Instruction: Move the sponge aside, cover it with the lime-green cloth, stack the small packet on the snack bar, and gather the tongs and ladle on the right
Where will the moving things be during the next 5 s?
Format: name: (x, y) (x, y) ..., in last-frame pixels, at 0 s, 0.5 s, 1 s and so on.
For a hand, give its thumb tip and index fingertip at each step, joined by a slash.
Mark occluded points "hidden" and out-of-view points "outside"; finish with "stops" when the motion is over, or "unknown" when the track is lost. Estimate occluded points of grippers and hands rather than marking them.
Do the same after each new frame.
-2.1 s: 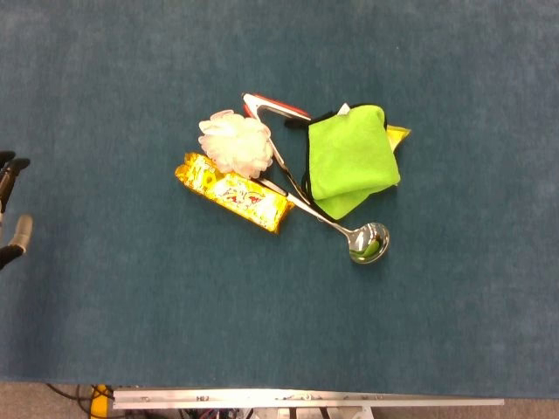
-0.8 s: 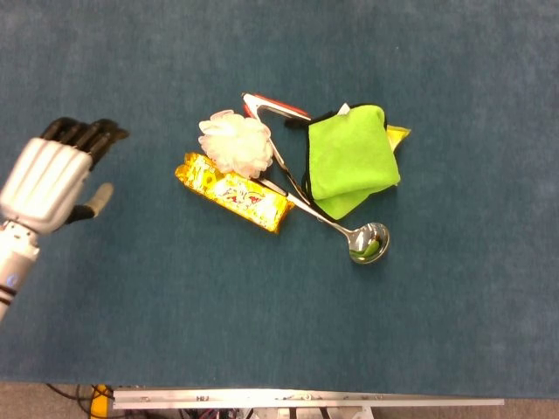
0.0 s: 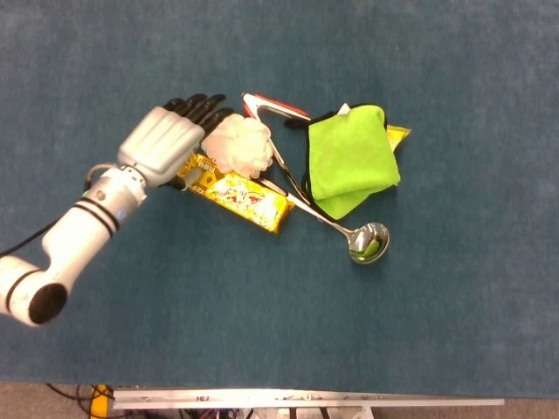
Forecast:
pink bath sponge: (236, 144) (236, 145) (238, 150) (233, 155) (228, 160) (215, 158) (169, 169) (109, 217) (103, 248) (126, 263) (154, 264)
gold snack bar: (234, 192) (234, 193) (234, 195) (231, 200) (229, 204) stops
left robot hand: (197, 172)/(231, 112) (221, 170)/(251, 120) (230, 168)/(247, 137) (225, 171)/(237, 148) (228, 174)/(233, 157) (213, 167)/(216, 155) (162, 180)/(167, 164) (105, 226)/(107, 210) (101, 255)/(101, 242) (123, 272)/(124, 257) (152, 272)/(159, 248)

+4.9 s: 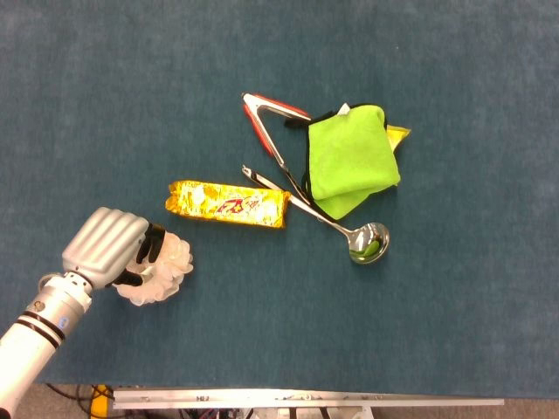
pink bath sponge: (153, 266) (160, 258) (148, 289) (151, 285) stops
gold snack bar: (229, 204) (229, 204) (229, 204) (229, 204) (228, 204) (227, 203) (215, 170) (188, 129) (179, 126) stops
left robot hand: (150, 274)/(152, 260) (160, 265)/(185, 199) (190, 232)/(219, 167) (221, 235)/(259, 182) (222, 230)/(254, 182) (223, 224)/(243, 184) (213, 190)/(231, 148) (187, 150)/(201, 105) (176, 144)/(191, 93) (167, 156)/(190, 93) (153, 188)/(181, 122)

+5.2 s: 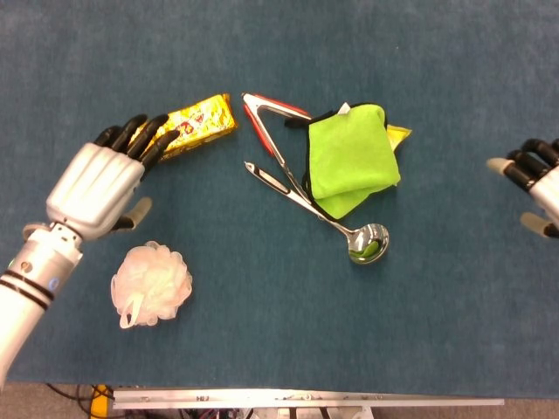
lime-green cloth: (349, 159) (349, 159) (349, 159) (349, 159) (349, 160) (349, 161) (349, 161) (349, 161) (354, 164) (359, 170) (346, 178)
small yellow-green packet: (376, 147) (376, 147) (376, 147) (376, 147) (377, 148) (379, 149) (379, 149) (379, 149) (384, 153) (391, 157) (391, 158)
left robot hand: (147, 201)/(177, 134) (140, 215)/(170, 147) (130, 222)/(159, 153) (119, 225)/(145, 155) (116, 228)/(140, 157) (114, 230)/(138, 159) (116, 233)/(140, 164) (115, 236)/(138, 167) stops
right robot hand: (524, 218)/(490, 162) (478, 203)/(425, 139) (426, 192)/(372, 133) (380, 185)/(342, 142) (362, 180)/(337, 152) (357, 178)/(332, 155) (364, 182)/(331, 147) (372, 183)/(334, 135) (366, 178)/(341, 145) (362, 175)/(348, 157) (353, 178)/(338, 161)

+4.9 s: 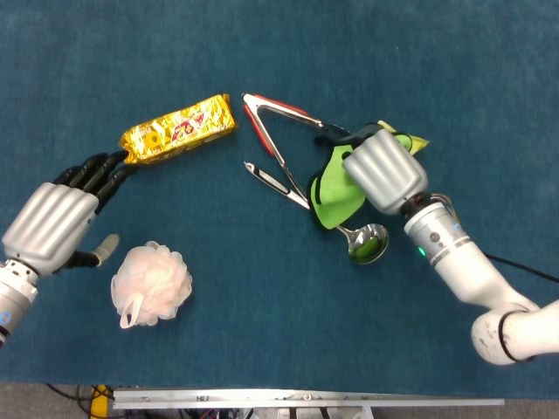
lime-green cloth: (356, 174) (305, 195) (244, 234) (242, 260) (272, 254) (276, 253) (239, 258) (238, 262) (228, 258) stops
left robot hand: (114, 237)/(136, 168) (113, 237)/(136, 167) (99, 240)/(121, 167) (86, 244)/(104, 170) (87, 244)/(105, 171) (85, 243)/(104, 170) (71, 244)/(87, 169) (62, 245)/(76, 171) (63, 245)/(77, 170) (74, 245)/(89, 171) (79, 244)/(95, 172)
right robot hand: (361, 175)/(346, 159) (324, 189)/(306, 170) (262, 223)/(243, 204) (231, 251)/(191, 216) (262, 245)/(210, 192) (262, 247)/(200, 192) (223, 261)/(148, 201) (216, 289)/(146, 227) (239, 281)/(165, 223) (340, 213)/(277, 158) (403, 182)/(354, 132)

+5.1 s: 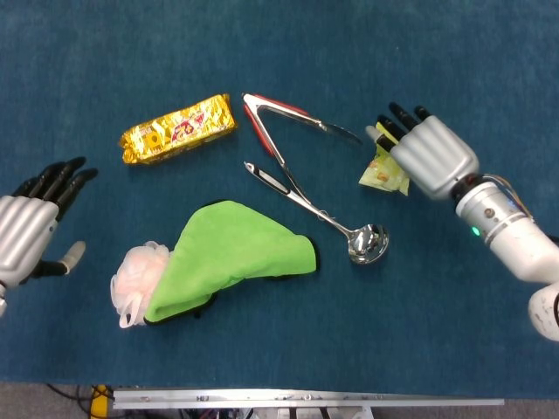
small yellow-green packet: (391, 158) (391, 158) (392, 170) (391, 184) (331, 172) (290, 168) (273, 172) (267, 183) stops
left robot hand: (80, 244)/(96, 172) (81, 244)/(96, 172) (80, 244)/(95, 173) (81, 244)/(97, 173) (76, 246)/(91, 173) (67, 248)/(81, 174) (63, 247)/(75, 172) (67, 247)/(80, 173) (66, 252)/(80, 179) (61, 256)/(74, 182) (60, 258)/(73, 184)
right robot hand: (413, 177)/(368, 129) (411, 179)/(372, 134) (409, 177)/(383, 147) (405, 178)/(384, 155) (353, 180)/(328, 145) (309, 179)/(285, 140) (293, 178)/(260, 122) (330, 175)/(282, 97) (364, 167)/(327, 100) (360, 160)/(332, 107) (352, 155)/(327, 109)

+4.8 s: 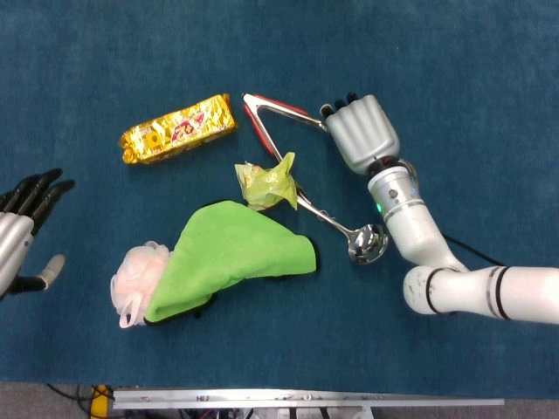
small yellow-green packet: (267, 183) (267, 183) (267, 184) (271, 190) (279, 197) stops
red-handled metal tongs: (292, 141) (292, 141) (295, 146) (313, 154) (362, 159) (416, 172) (431, 192) (437, 202) stops
left robot hand: (60, 258)/(73, 183) (59, 259)/(73, 185) (56, 259)/(70, 185) (56, 260)/(70, 186) (65, 261)/(79, 188) (77, 263)/(94, 190) (80, 263)/(97, 191) (78, 262)/(96, 190) (77, 263)/(94, 190) (77, 265)/(93, 193) (74, 266)/(91, 193)
right robot hand: (352, 157)/(325, 111) (353, 151)/(329, 107) (349, 144)/(332, 115) (356, 139)/(343, 122) (402, 138)/(389, 120) (457, 148)/(441, 124) (474, 161)/(449, 119) (462, 181)/(423, 123) (415, 227)/(371, 181) (381, 265)/(343, 236) (371, 263)/(349, 242)

